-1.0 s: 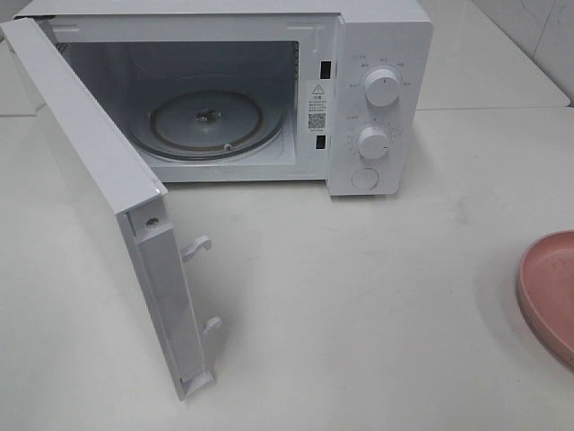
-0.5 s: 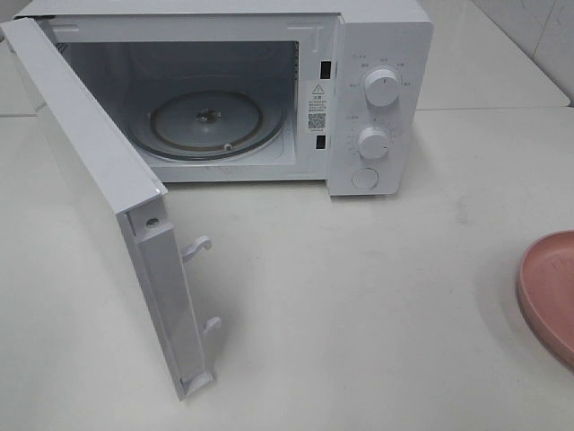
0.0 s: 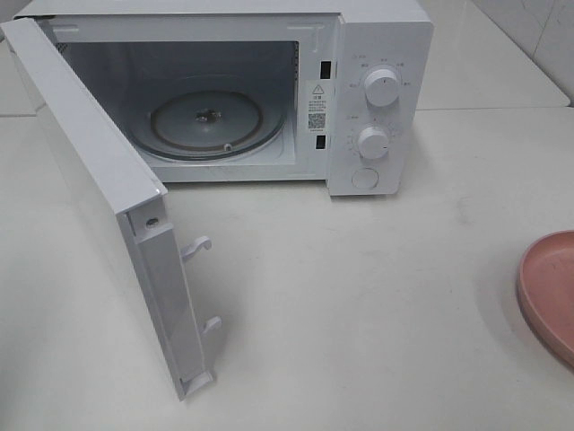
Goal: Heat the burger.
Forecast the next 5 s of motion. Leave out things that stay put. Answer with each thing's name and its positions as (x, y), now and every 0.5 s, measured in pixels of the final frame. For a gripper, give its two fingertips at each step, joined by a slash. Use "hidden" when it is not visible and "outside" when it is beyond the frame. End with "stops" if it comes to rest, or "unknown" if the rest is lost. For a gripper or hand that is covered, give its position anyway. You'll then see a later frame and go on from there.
white microwave door: (111, 203) (111, 203) (111, 203) (111, 203) (123, 195) (166, 136) (184, 114) (183, 110) stops
black robot gripper: outside outside outside (3, 145)/(20, 186) (64, 154)/(82, 191) (138, 132)/(163, 169) (197, 107)/(227, 139) (239, 97)/(271, 125) (248, 106)/(279, 132) (228, 154)/(251, 178) (170, 218)/(188, 249)

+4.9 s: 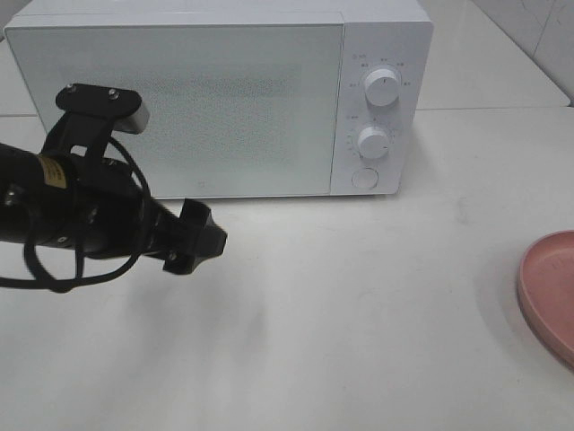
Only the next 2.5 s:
black robot gripper: (206, 214)/(223, 239) (26, 237)/(47, 291) outside outside outside outside

